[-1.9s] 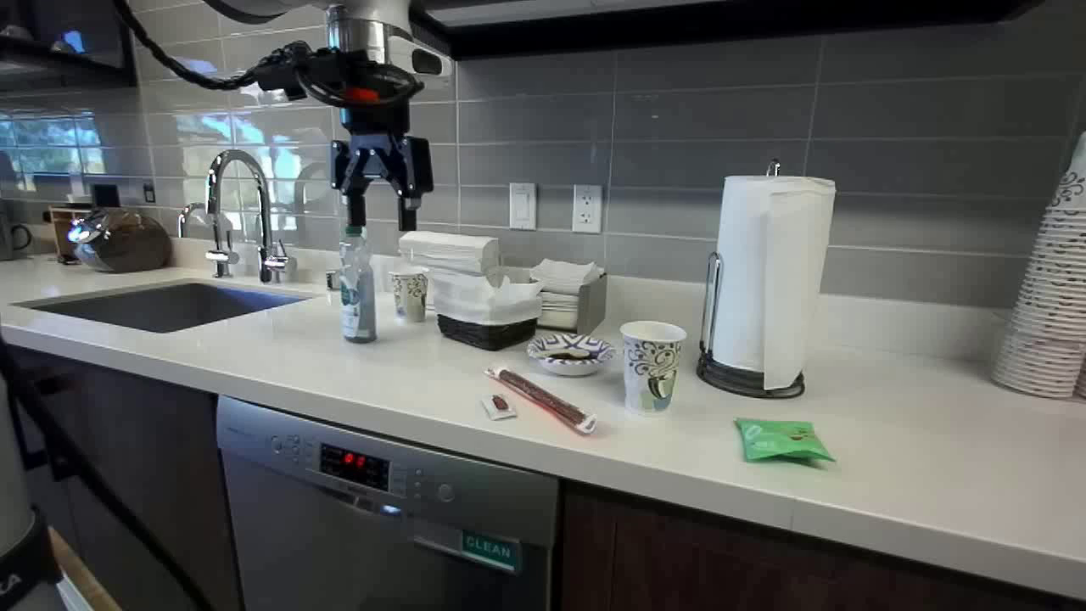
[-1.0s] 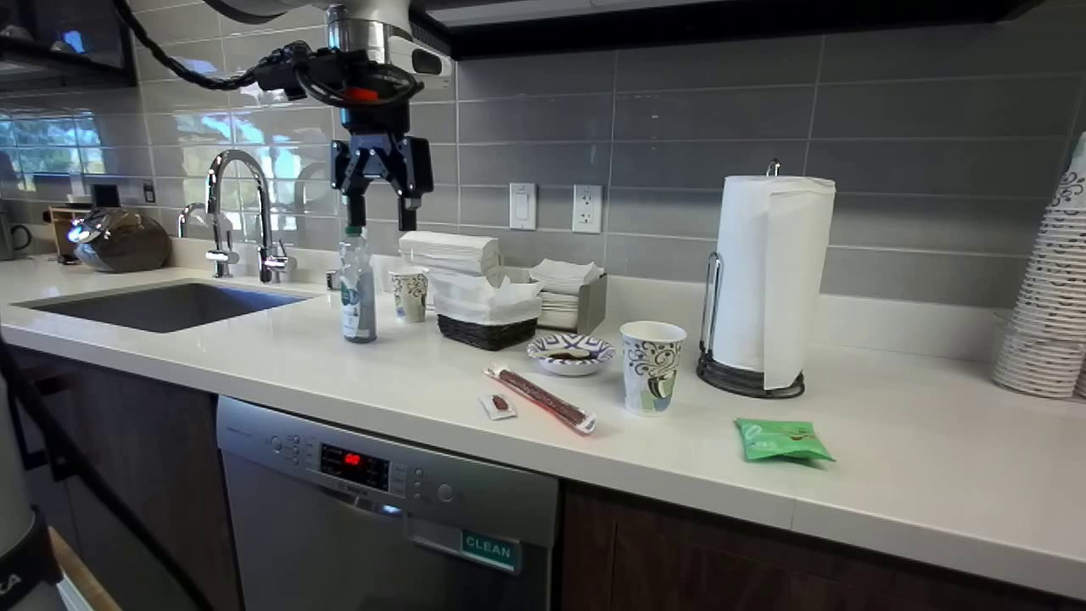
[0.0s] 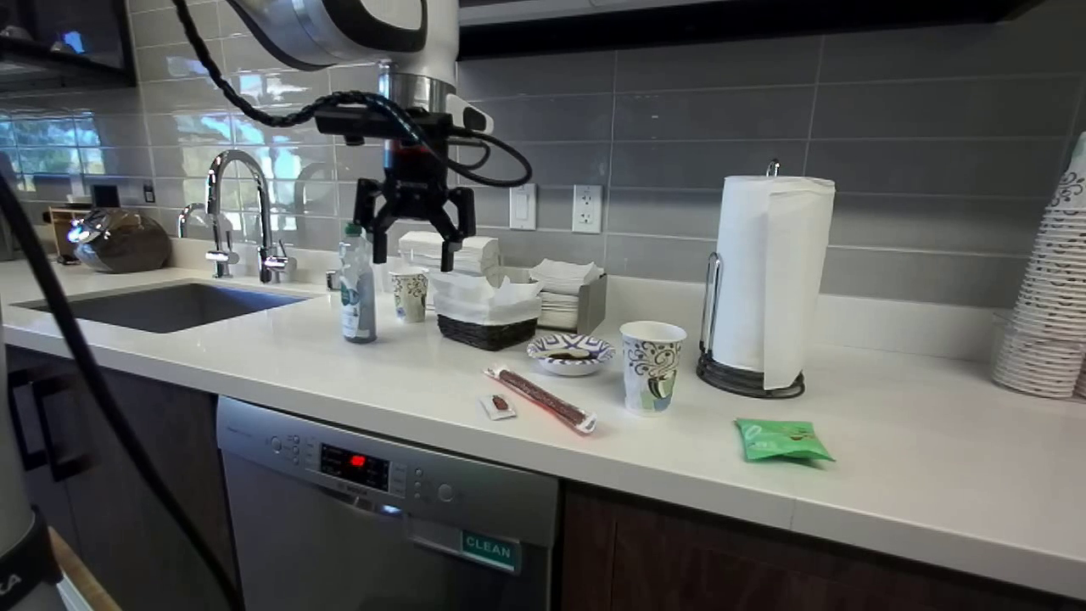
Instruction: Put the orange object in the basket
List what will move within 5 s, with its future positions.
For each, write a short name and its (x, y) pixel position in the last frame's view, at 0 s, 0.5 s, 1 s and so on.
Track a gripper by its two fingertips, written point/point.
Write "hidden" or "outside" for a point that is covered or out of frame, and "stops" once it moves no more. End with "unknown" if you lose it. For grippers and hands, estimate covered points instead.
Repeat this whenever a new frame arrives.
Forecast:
small white sachet: (497, 406) (497, 406) (497, 406) (497, 406) (497, 406) (496, 405) (493, 403) (489, 401) (482, 329) (482, 223) (480, 208)
gripper: (447, 271)/(384, 264) (481, 317)/(413, 312) (486, 325)/(418, 323) (504, 354)/(439, 359) (513, 379)/(466, 389) (505, 393)/(467, 403) (499, 397)/(472, 404) (490, 397)/(485, 399) (480, 339)/(479, 339) (482, 216)/(481, 216) (472, 192)/(471, 192)

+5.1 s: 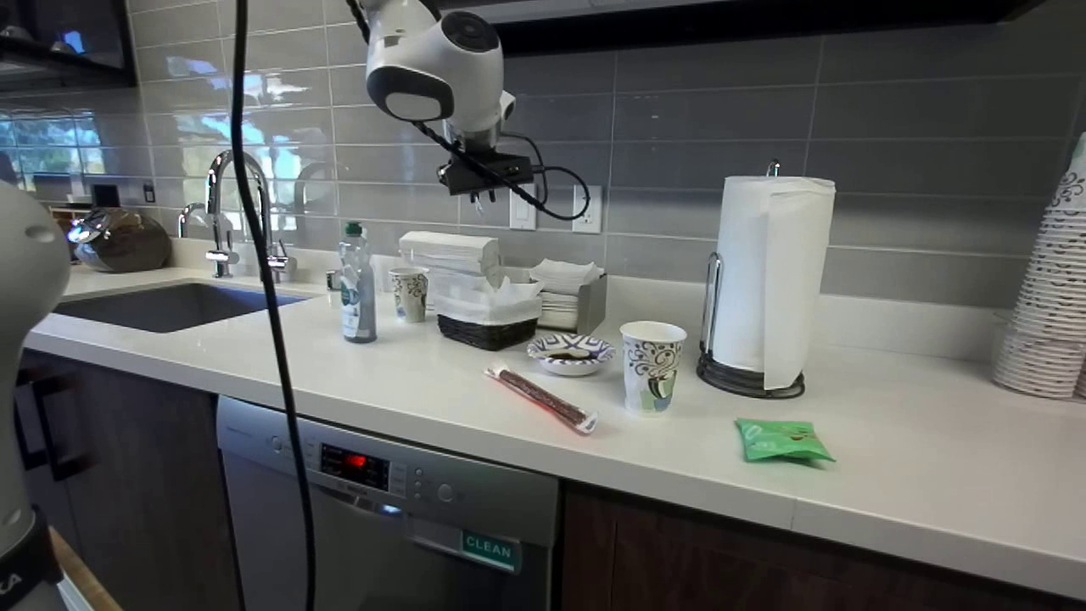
small white sachet: (480, 209) (490, 265) hidden hidden hidden hidden hidden hidden hidden hidden hidden
gripper: (473, 200)/(473, 200) (489, 247)/(484, 247) (502, 258)/(473, 260) (510, 271)/(459, 269) (474, 296)/(413, 294) (487, 317)/(427, 326) (498, 338)/(446, 350) (515, 350)/(478, 361) (517, 360)/(488, 370) (520, 373)/(497, 382) (514, 377)/(506, 380)

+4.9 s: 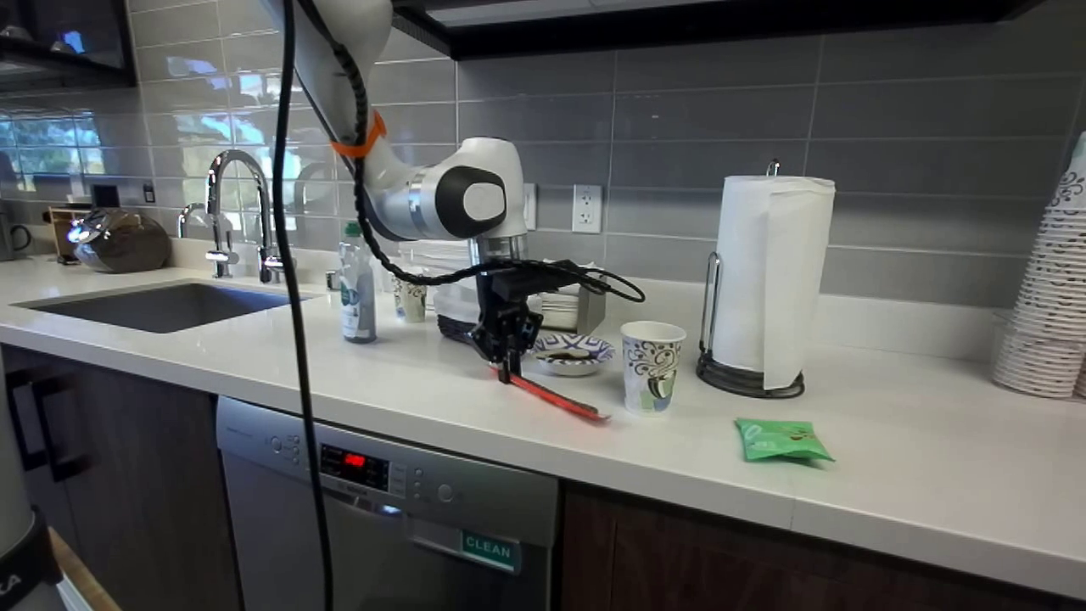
orange wrapped meat stick: (546, 394) (530, 374) (507, 315) (484, 257) (470, 225) (470, 230) (471, 241) (470, 257) (472, 273) (467, 288) hidden
gripper: (515, 377)/(506, 381) (499, 361)/(491, 364) (470, 285)/(461, 288) (461, 207)/(454, 210) (450, 203)/(443, 205) (452, 204)/(445, 207) (449, 208)/(442, 210) (453, 229)/(446, 231) (455, 242)/(448, 244) (448, 257)/(441, 259) (464, 238)/(441, 245)

